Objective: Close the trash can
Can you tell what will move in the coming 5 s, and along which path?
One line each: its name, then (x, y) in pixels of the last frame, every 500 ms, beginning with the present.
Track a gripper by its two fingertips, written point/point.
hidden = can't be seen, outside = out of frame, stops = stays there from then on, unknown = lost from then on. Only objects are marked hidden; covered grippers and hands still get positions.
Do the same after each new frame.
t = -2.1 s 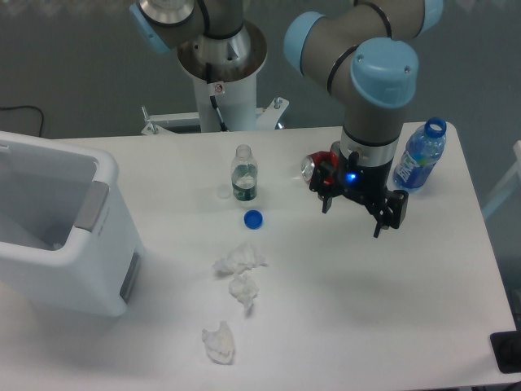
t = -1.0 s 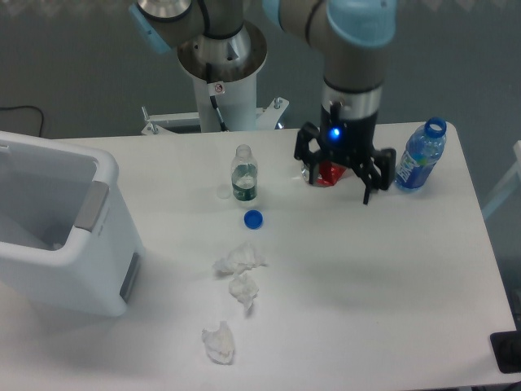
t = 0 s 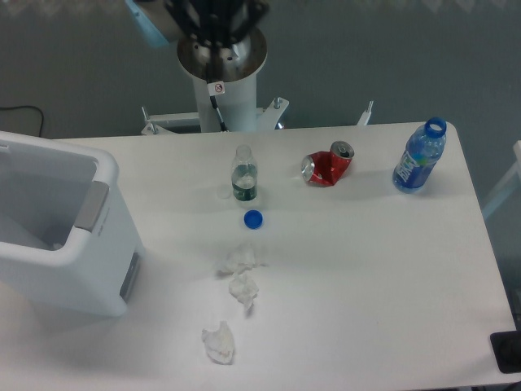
gripper: (215, 73)/(211, 73) (110, 47)/(108, 47) (36, 11)/(34, 10) outside outside outside outside outside outside outside outside

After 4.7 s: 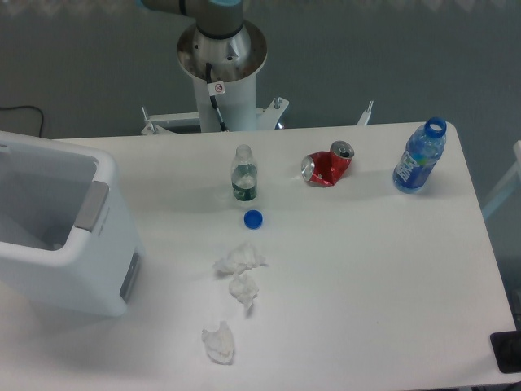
white trash can lid: hidden hidden hidden hidden hidden (2, 110) (5, 137) (11, 155) (15, 166) (20, 175) (24, 180)
gripper: outside outside outside outside outside outside outside (20, 141)/(20, 141) (29, 154)/(29, 154) (35, 166)/(35, 166) (42, 172)/(42, 172)

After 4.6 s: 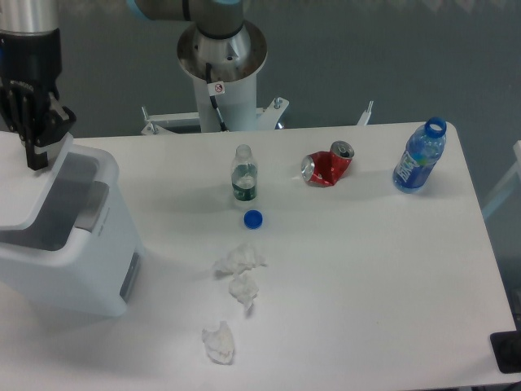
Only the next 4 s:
white trash can lid: (21, 177) (24, 181) (28, 185) (31, 188) (34, 191) stops
gripper: (38, 169)/(38, 169) (47, 176)/(47, 176) (52, 187)/(52, 187) (62, 197)/(62, 197) (68, 202)/(68, 202) (69, 205)/(69, 205) (70, 205)/(69, 204) (126, 211)/(95, 199) (270, 224)/(210, 214)

